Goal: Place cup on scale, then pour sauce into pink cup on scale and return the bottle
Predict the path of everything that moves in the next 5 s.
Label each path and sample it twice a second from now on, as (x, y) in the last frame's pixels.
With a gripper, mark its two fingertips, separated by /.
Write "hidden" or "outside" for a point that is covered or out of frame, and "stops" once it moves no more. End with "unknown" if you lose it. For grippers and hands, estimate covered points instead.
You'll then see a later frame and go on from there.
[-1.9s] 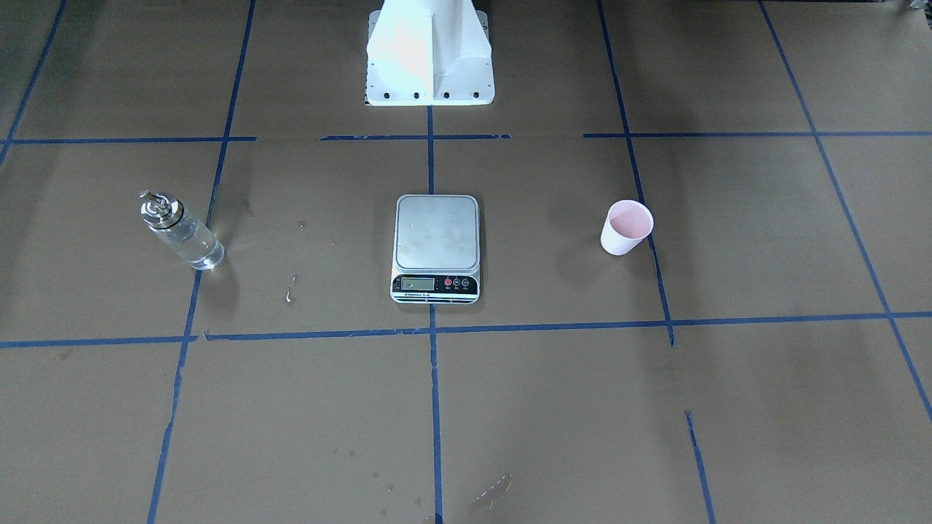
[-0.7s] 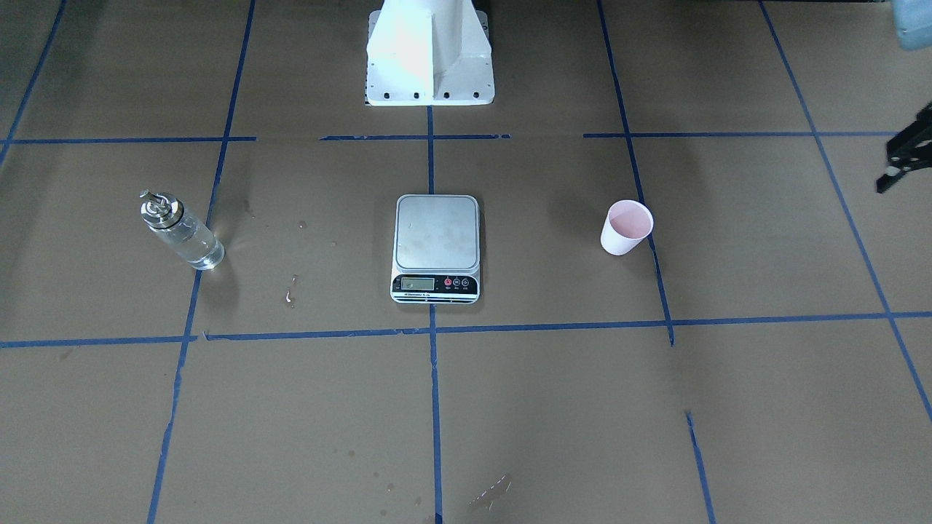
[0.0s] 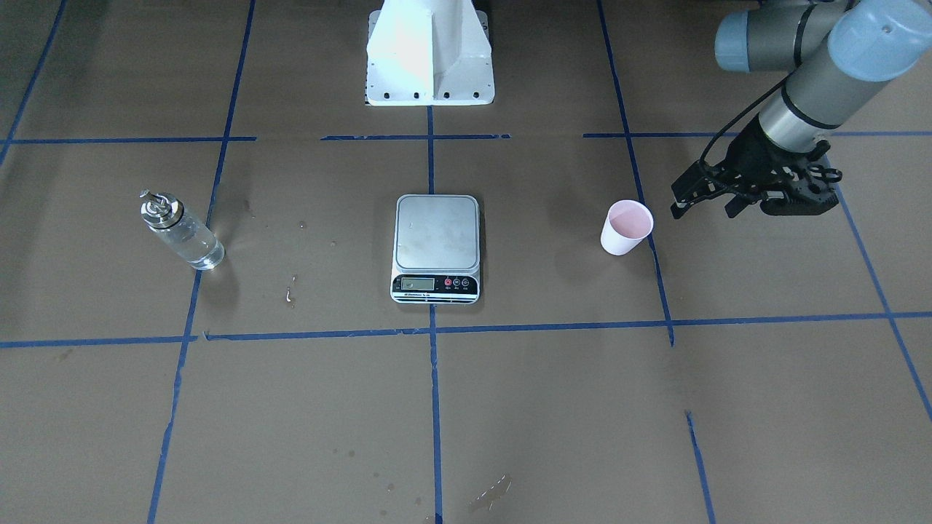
pink cup: (626, 227) (626, 227) (626, 227) (626, 227) (625, 227) (592, 222) (537, 213) (483, 204) (452, 209) (444, 217) (441, 218)
robot's left gripper: (725, 214)/(674, 214) (688, 208)/(643, 213) (675, 210)/(630, 216) (665, 217)/(624, 222) (650, 224)/(635, 226) (637, 211)/(635, 211) (593, 184)/(592, 184) (498, 184)/(497, 184) (470, 199)/(469, 199) (462, 209)/(460, 210) (464, 206)/(454, 210)

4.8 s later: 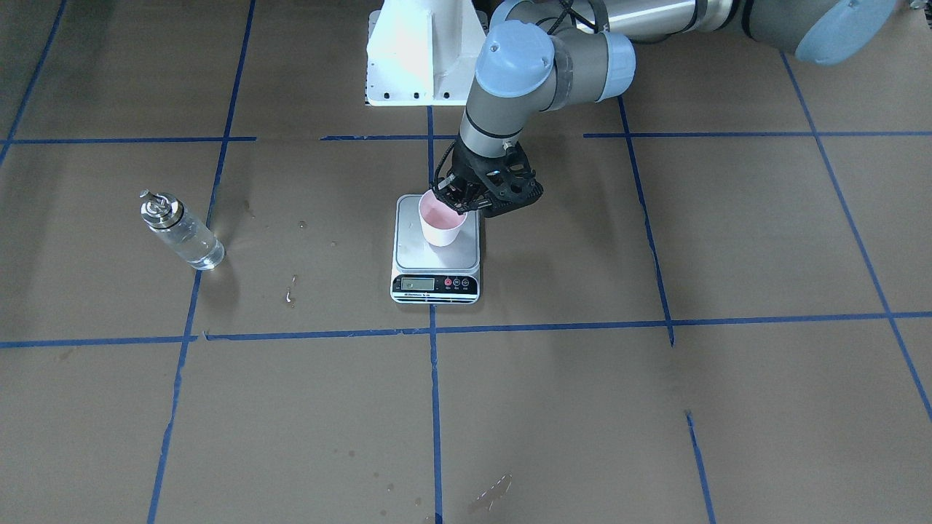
robot's left gripper: (460, 209)/(459, 209) (480, 187)/(442, 197) (556, 153)/(500, 161) (646, 156)/(585, 163) (784, 172)/(713, 174) (922, 208)/(840, 196) outside/(895, 197) outside/(902, 216) stops
robot's right gripper: outside outside outside (20, 148)/outside (153, 144)/(90, 147) (178, 148)/(119, 151) (179, 176)/(122, 178) (201, 205)/(144, 206) (212, 220)/(156, 220) (214, 227)/(159, 227) (221, 236)/(166, 235)

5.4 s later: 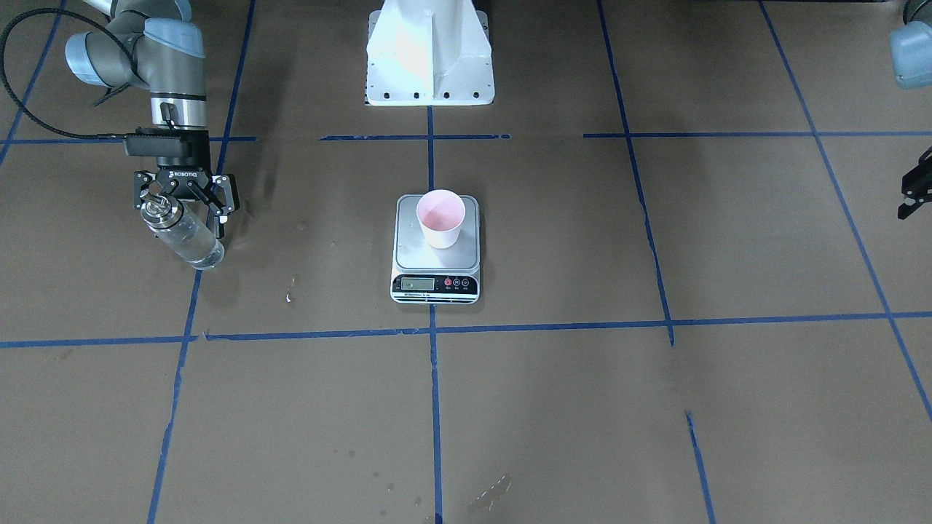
clear glass bottle with metal spout: (184, 231) (184, 231) (184, 231) (184, 231) (185, 226) (187, 221) (205, 210) (233, 201) (267, 200) (283, 212) (309, 228)
robot's left gripper: outside/(904, 216) outside/(904, 216) outside/(903, 216) outside/(903, 216) outside/(911, 217) outside/(919, 219) outside/(919, 218) outside/(929, 215) outside outside outside
robot's right gripper: (220, 238)/(165, 238) (217, 241)/(161, 240) (218, 242)/(162, 240) (217, 242)/(162, 241) (209, 247)/(169, 246) (214, 238)/(173, 239) (217, 228)/(171, 230) (265, 219)/(219, 223) (293, 220)/(249, 221) (306, 234)/(264, 230) (323, 255)/(289, 249)

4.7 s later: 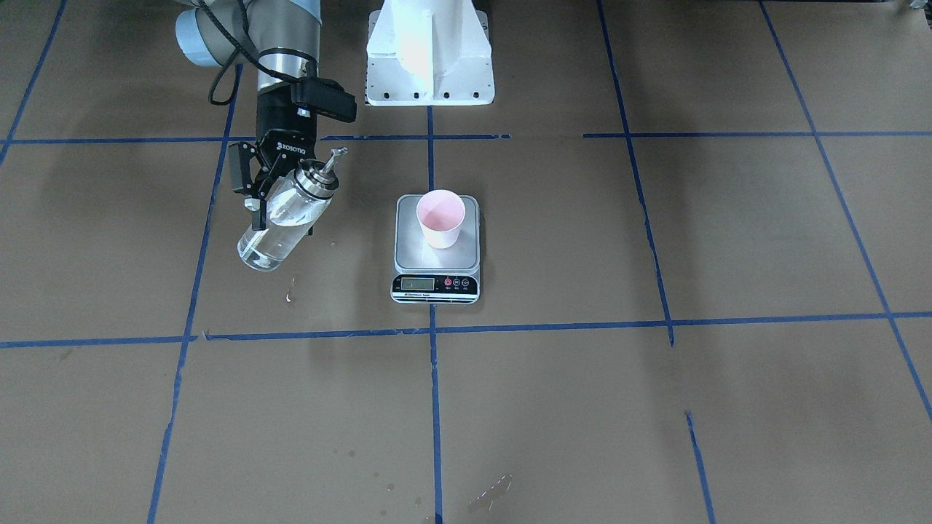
clear glass bottle with metal spout: (288, 215) (319, 234) (329, 232) (338, 227) (339, 223) (340, 219) stops
robot's right gripper: (310, 242)/(271, 237) (329, 255)/(298, 247) (340, 248)/(319, 235) (336, 247)/(324, 230) (334, 242)/(332, 224) (332, 238)/(340, 218) (327, 234)/(341, 214) (328, 235)/(338, 214) (330, 241)/(330, 219) (339, 242)/(328, 222) (350, 239)/(328, 221)

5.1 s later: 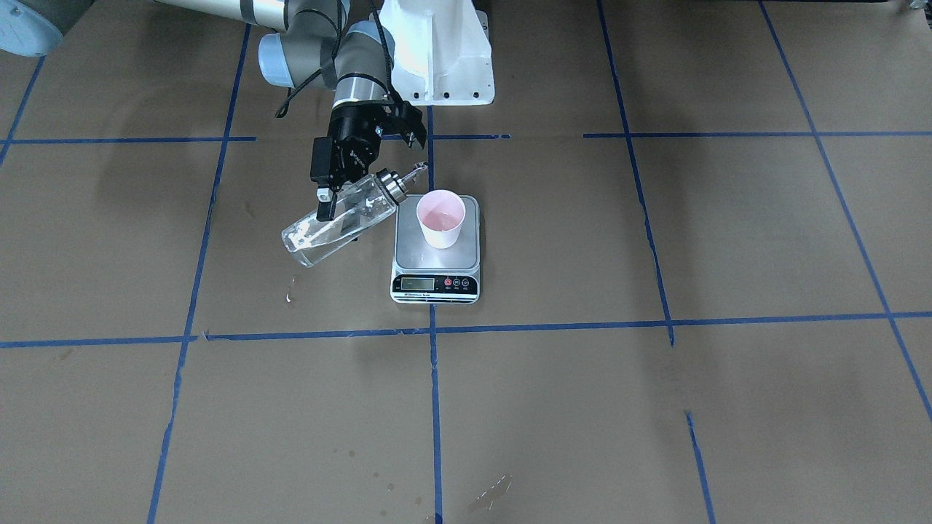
clear glass bottle with metal spout: (347, 217) (333, 202) (316, 191) (261, 209) (206, 228) (169, 235) (167, 237) (173, 239) stops
robot's right gripper: (351, 239)/(328, 222) (353, 224)/(317, 212) (340, 215)/(294, 210) (297, 235)/(250, 232) (234, 253)/(189, 247) (196, 259)/(154, 250) (186, 262)/(149, 258) (195, 261)/(156, 256) stops

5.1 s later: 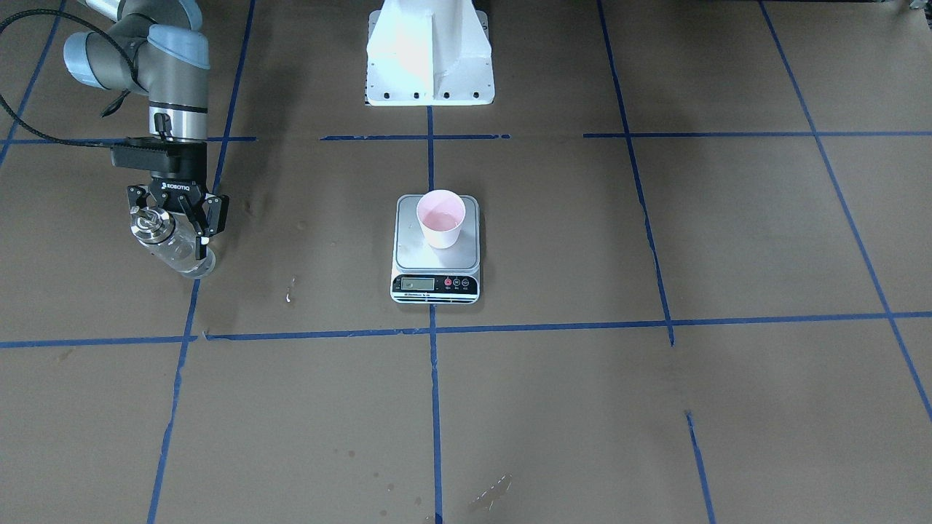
robot's right gripper: (201, 259)/(162, 255) (199, 259)/(161, 255) (200, 259)/(161, 255) (203, 258)/(157, 252) (208, 255)/(153, 249) (205, 251)/(151, 244) (207, 226)/(151, 219) (218, 189)/(162, 181) (224, 137)/(167, 127) (181, 120)/(112, 111) (60, 146)/outside

